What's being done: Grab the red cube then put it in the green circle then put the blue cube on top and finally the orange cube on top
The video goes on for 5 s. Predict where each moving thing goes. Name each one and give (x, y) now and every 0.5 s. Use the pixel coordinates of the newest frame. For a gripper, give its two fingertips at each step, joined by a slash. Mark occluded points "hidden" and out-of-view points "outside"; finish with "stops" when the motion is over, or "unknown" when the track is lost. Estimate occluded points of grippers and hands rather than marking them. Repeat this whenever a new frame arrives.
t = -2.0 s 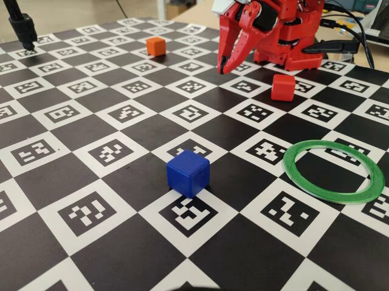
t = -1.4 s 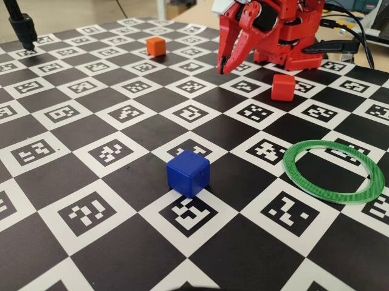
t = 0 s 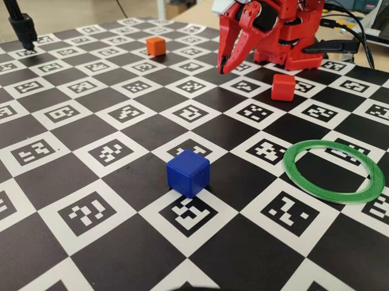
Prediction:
red robot gripper: (220, 73)/(224, 73) (220, 73)/(224, 73) (220, 73)/(224, 73) (220, 73)/(224, 73) (220, 73)/(224, 73) (220, 73)/(224, 73) outside outside outside outside (199, 7)/(244, 8)

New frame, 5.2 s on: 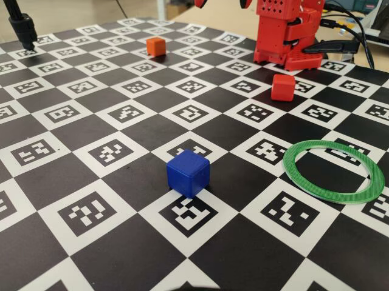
red robot gripper: (199, 7)/(244, 8) (229, 31)/(266, 25) (259, 54)/(287, 43) (270, 76)/(290, 62) (277, 87)/(293, 72) (281, 92)/(294, 77) (284, 95)/(293, 81) (287, 99)/(291, 84) (284, 101)/(289, 88) (278, 102)/(286, 91) (277, 97)/(284, 86)

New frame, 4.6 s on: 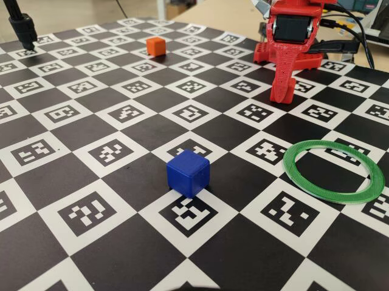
red cube: (283, 90) (280, 83) (284, 59) (298, 36) (314, 55) (332, 89) (349, 122) (340, 143) (335, 153) (331, 155) (329, 154)
red robot gripper: (278, 102)/(286, 91) (277, 95)/(283, 84) (277, 71)/(287, 61) (290, 49)/(302, 42) (302, 72)/(320, 61) (318, 105)/(339, 92) (334, 139)/(359, 122) (325, 160)/(349, 142) (320, 170)/(344, 152) (311, 175)/(340, 154) (304, 176)/(339, 150)

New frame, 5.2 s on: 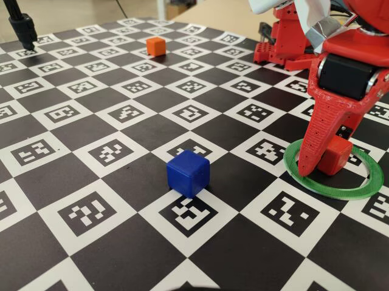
red robot gripper: (303, 176)/(340, 149) (303, 177)/(341, 147) (308, 150)/(342, 122) (277, 110)/(318, 92) (219, 108)/(272, 95) (162, 105)/(226, 99) (131, 139)/(200, 124) (128, 167)/(198, 146) (144, 193)/(208, 164) (148, 201)/(211, 171) (147, 202)/(209, 172)

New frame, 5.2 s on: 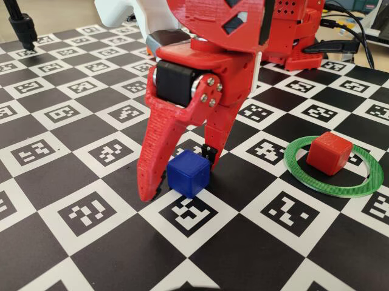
blue cube: (188, 173) (191, 172) (193, 170) (221, 127) (256, 73) (291, 19) (324, 41) (361, 67) (342, 99) (334, 120) (341, 123)
red robot gripper: (146, 201)/(207, 172) (169, 195)/(204, 173) (177, 193)/(204, 172) (205, 148)/(233, 131) (239, 93)/(268, 81) (273, 38)/(303, 31) (308, 61)/(334, 50) (346, 89)/(368, 74) (325, 121)/(349, 105) (318, 141)/(343, 124) (325, 144)/(349, 126)

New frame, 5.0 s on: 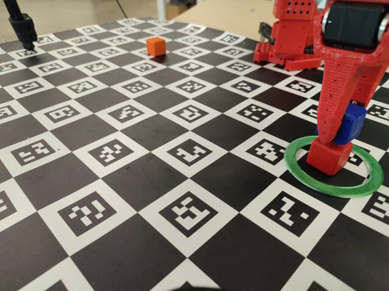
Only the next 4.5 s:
red robot gripper: (325, 144)/(349, 126) (322, 147)/(347, 129) (310, 148)/(348, 128) (305, 146)/(351, 123) (301, 67)/(348, 65) (297, 16)/(346, 28) outside outside outside (132, 12)/(168, 10)

